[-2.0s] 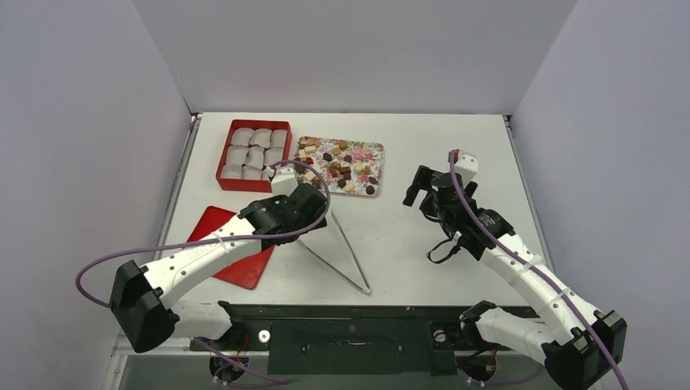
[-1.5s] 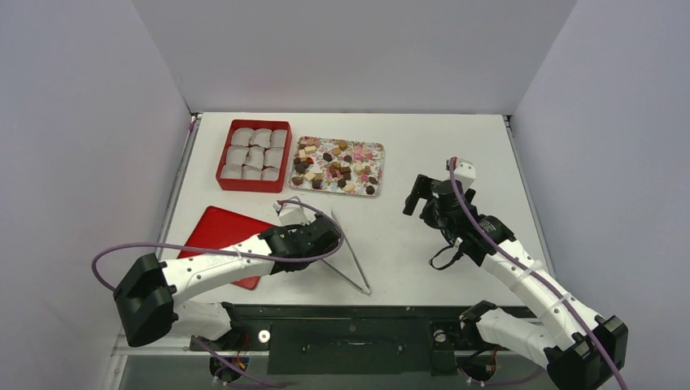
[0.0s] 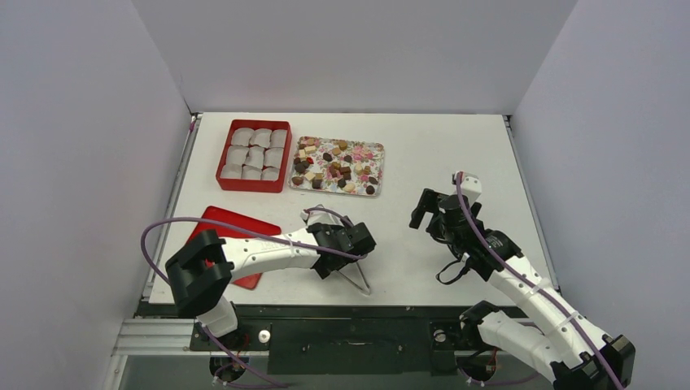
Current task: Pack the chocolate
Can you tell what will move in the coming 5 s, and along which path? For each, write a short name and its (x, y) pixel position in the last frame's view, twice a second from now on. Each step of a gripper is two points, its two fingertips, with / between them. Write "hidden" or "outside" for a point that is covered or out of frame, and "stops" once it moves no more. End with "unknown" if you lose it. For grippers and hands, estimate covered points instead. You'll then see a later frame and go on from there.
metal tongs: (340, 259) (340, 259) (345, 257) (353, 255) (355, 254) (359, 254) (358, 252) (354, 247) (326, 212) (315, 192) (323, 186)
robot's left gripper: (330, 264)/(356, 247) (332, 268)/(357, 251) (337, 265)/(361, 254) (343, 261)/(367, 264) (334, 260)/(361, 271) (340, 264)/(367, 271) (341, 261)/(365, 266) (336, 258)/(352, 262) (322, 216)/(338, 218) (314, 186)/(326, 187) (320, 185)/(330, 186)

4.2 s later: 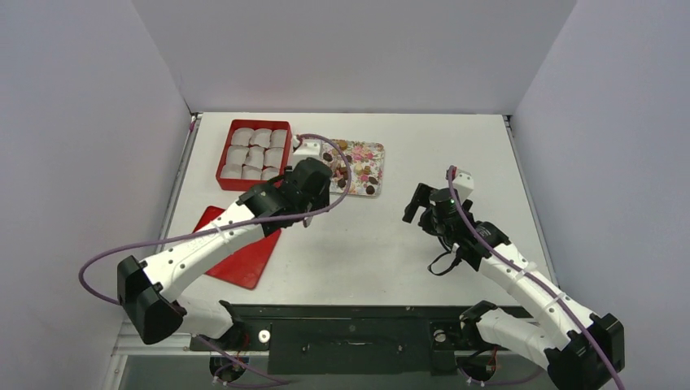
metal tongs: (312, 195) (319, 189) (326, 184) (328, 182) (328, 180) stops
robot's left gripper: (309, 196)/(323, 197) (319, 185)/(331, 186) (318, 186)/(328, 187) (319, 187)/(328, 188) (320, 185)/(331, 186) (321, 184)/(332, 185) (318, 183)/(329, 183) (314, 183)/(324, 183) (322, 186)/(333, 187) (319, 185)/(330, 186) (316, 183)/(327, 184)

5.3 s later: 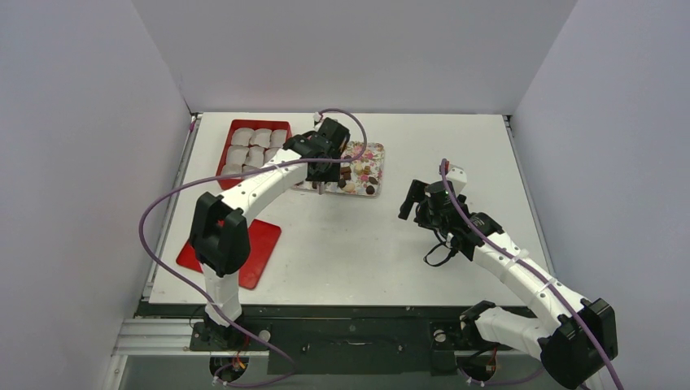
metal tongs: (326, 173) (327, 175) (326, 178) (326, 179) (327, 179) (327, 179) (311, 163) (275, 146) (244, 140) (244, 142) (250, 141)
robot's left gripper: (320, 178)/(330, 179) (320, 181)/(329, 181) (318, 184)/(328, 184) (318, 185)/(327, 185) (320, 184)/(328, 185) (320, 184)/(325, 184) (310, 165)/(316, 164) (254, 134)/(259, 132) (239, 140)/(244, 138) (241, 143)/(246, 142) (238, 144)/(249, 141)

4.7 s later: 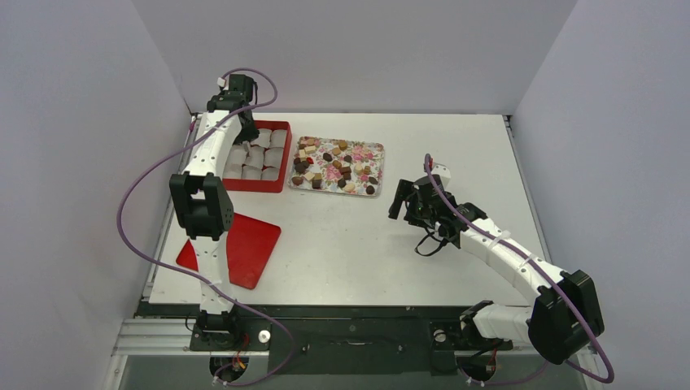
metal tongs: (245, 142) (253, 140) (270, 145) (304, 172) (310, 183) (311, 184) (313, 186) (315, 186) (312, 172) (278, 152) (263, 145)
robot's left gripper: (241, 143)/(247, 142) (239, 143)/(250, 141) (263, 139)/(275, 137) (304, 183)/(316, 184) (307, 191)/(317, 192) (306, 192)/(316, 192) (308, 193)/(317, 194) (311, 193)/(317, 193) (314, 179)/(320, 179) (279, 154)/(284, 153) (254, 143)/(259, 141)

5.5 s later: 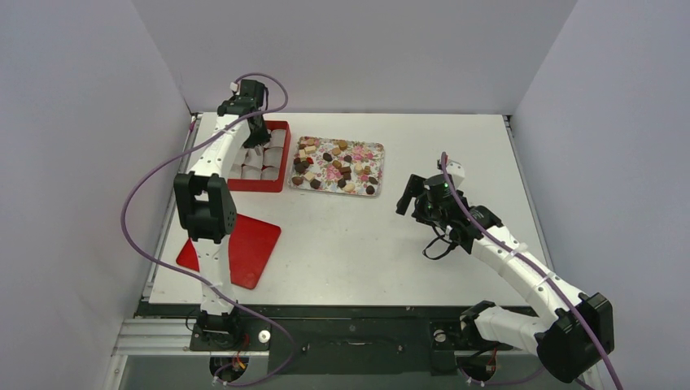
metal tongs: (258, 143) (259, 144) (259, 142) (265, 143) (287, 170) (298, 186) (302, 191) (306, 191) (309, 190) (310, 189) (309, 182)
robot's left gripper: (255, 146)/(260, 145) (255, 147)/(262, 145) (255, 145)/(264, 143) (260, 139)/(270, 137) (289, 176)/(299, 176) (297, 198)/(307, 198) (298, 200)/(307, 201) (301, 199)/(310, 200) (307, 199)/(314, 199) (309, 193)/(316, 194) (310, 190)/(317, 191)

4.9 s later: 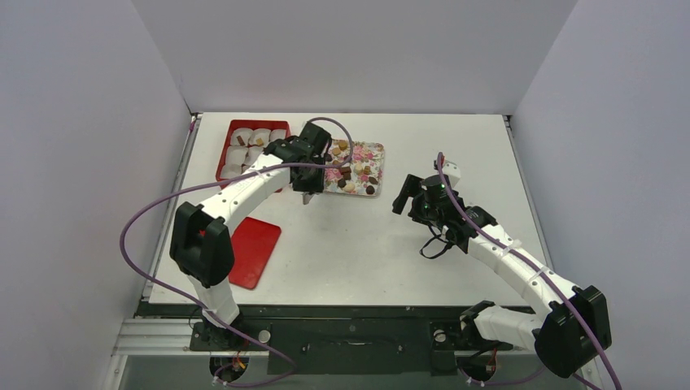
metal tongs: (310, 184) (306, 175) (268, 141) (269, 138) (270, 138) (272, 139) (271, 136) (275, 134) (294, 146) (318, 168) (331, 177)
robot's left gripper: (310, 191)/(316, 191) (308, 180)/(314, 180) (269, 141)/(275, 139) (265, 145)/(270, 144) (269, 143)/(274, 142) (269, 144)/(277, 142) (268, 141)/(277, 139) (267, 130)/(277, 128) (298, 158)/(309, 157) (318, 172)/(328, 173) (331, 196)/(339, 198)

